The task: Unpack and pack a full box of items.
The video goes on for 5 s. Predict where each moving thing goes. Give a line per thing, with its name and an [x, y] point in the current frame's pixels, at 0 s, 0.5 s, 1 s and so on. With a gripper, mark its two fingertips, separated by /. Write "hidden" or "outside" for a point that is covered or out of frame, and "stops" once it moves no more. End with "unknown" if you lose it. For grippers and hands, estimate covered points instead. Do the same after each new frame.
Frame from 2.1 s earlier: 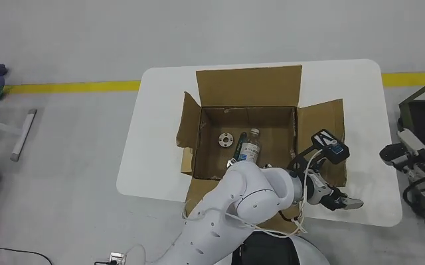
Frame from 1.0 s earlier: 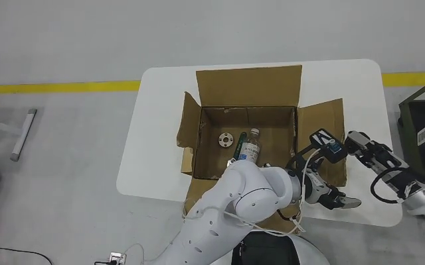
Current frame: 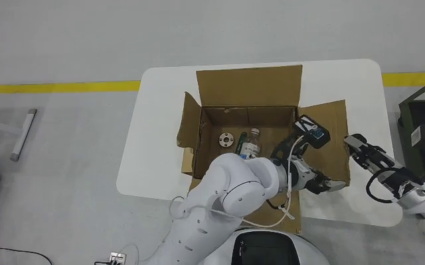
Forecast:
open cardboard box: [247, 144] [260, 144] [270, 144] [269, 145] [268, 145] [268, 146] [268, 146] [268, 146] [267, 145] [270, 144] [283, 142]
clear plastic bottle: [249, 154] [259, 154] [266, 155] [266, 155] [266, 155] [266, 155] [266, 155] [265, 155] [265, 155] [271, 147] [259, 129]
green-handled adjustable wrench: [238, 152] [247, 152] [254, 152] [254, 152] [254, 152] [254, 152] [254, 152] [253, 152] [252, 152] [255, 151] [266, 150]
round metal flange: [226, 140] hidden [243, 139] [243, 139] [242, 139] [242, 139] [242, 139] [242, 139] [241, 139] [244, 139] [254, 138]
robot's left gripper: [302, 148]/[347, 189] [237, 127]/[281, 153] [196, 119]/[239, 138] [210, 117]/[254, 138] [260, 131]/[303, 164] [262, 133]/[303, 166] [256, 148]/[295, 174] [250, 150]/[283, 167] [250, 154]/[276, 167] [258, 151]/[276, 159] [250, 129]/[272, 136]
robot's right gripper: [344, 137]/[344, 137] [360, 137]/[360, 138] [373, 140]/[373, 140] [372, 140]/[372, 141] [371, 143]/[371, 143] [369, 145]/[369, 145] [370, 144]/[370, 144] [368, 145]/[368, 145] [366, 145]/[366, 145] [373, 140]/[373, 140] [393, 132]/[393, 132]

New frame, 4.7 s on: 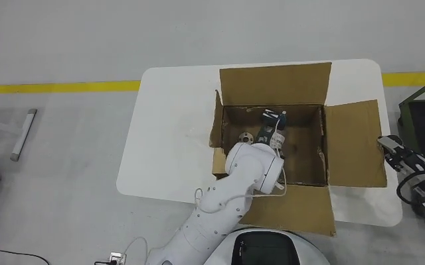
open cardboard box: [274, 143] [288, 142] [293, 141] stops
clear plastic bottle: [276, 141] [250, 122] [228, 114] [208, 111] [185, 113] [175, 134] [193, 160] [200, 170] stops
green-handled adjustable wrench: [258, 151] [270, 150] [274, 150] stops
round metal flange: [246, 139] [258, 138] [262, 138] stops
robot's left gripper: [260, 145]/[280, 153] [239, 123]/[261, 129] [206, 119]/[227, 122] [205, 127]/[226, 129] [174, 116]/[196, 116] [165, 143]/[184, 144] [185, 168]/[202, 171] [174, 166]/[211, 171] [160, 151]/[203, 152] [157, 148]/[201, 148] [157, 148]/[201, 148]
robot's right gripper: [378, 137]/[378, 137] [400, 131]/[400, 131] [410, 133]/[410, 133] [407, 134]/[407, 135] outside/[418, 137] outside/[414, 143] outside/[420, 141] outside [328, 121]/[338, 129] [316, 127]/[329, 132] [281, 147]/[323, 146]

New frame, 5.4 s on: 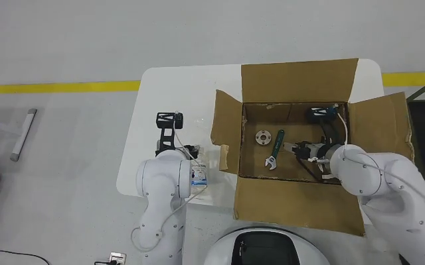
robot's right gripper: [281, 146]/[324, 145] [274, 149]/[315, 145] [261, 147]/[303, 142] [260, 146]/[301, 141] [258, 142]/[294, 141] [261, 145]/[286, 144] [264, 147]/[285, 146] [264, 147]/[283, 146] [261, 151]/[281, 148] [264, 152]/[285, 150] [264, 152]/[283, 150]

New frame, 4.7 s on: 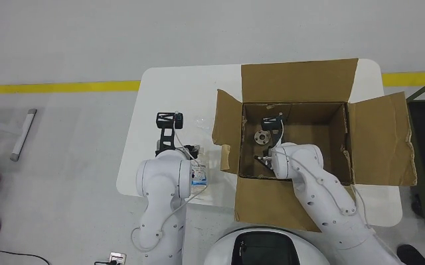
green-handled adjustable wrench: [275, 150] [275, 150] [276, 147] [282, 142] [290, 136] [295, 133] [319, 113] [345, 97] [370, 87] hidden hidden
robot's right gripper: [264, 152]/[284, 150] [265, 152]/[282, 151] [275, 151]/[276, 151] [281, 146]/[282, 145] [289, 138]/[290, 138] [289, 138]/[290, 138] [313, 120]/[314, 119] [347, 100]/[348, 99] [349, 97]/[350, 97] outside outside

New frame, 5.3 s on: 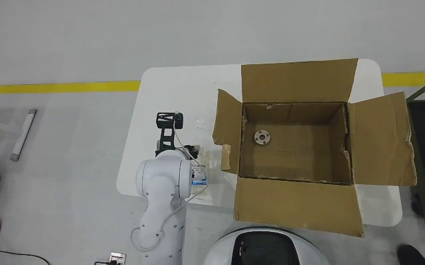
green-handled adjustable wrench: hidden [401, 188] [377, 186] [373, 186] [373, 187] [373, 187] [373, 187] [373, 187] [373, 187] hidden hidden
robot's right gripper: outside [397, 195]/[398, 195] [377, 191]/[378, 191] [370, 191]/[372, 191] [380, 172]/[402, 175] outside [319, 139]/[319, 138] [302, 148]/[302, 148] [305, 136]/[305, 135] [279, 147]/[280, 132] [277, 162]/[275, 124]

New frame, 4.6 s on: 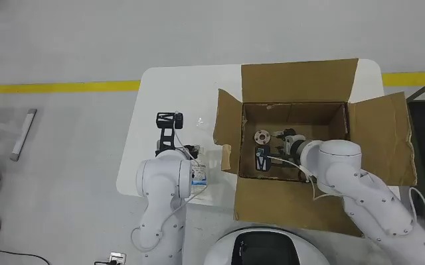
robot's right gripper: [278, 149]/[278, 130] [277, 164]/[274, 124] [272, 162]/[267, 127] [271, 164]/[264, 127] [271, 165]/[262, 128] [267, 153]/[264, 138] [270, 144]/[270, 144] [278, 144]/[278, 144] [277, 134]/[280, 128] [272, 154]/[294, 116] [262, 159]/[284, 123]

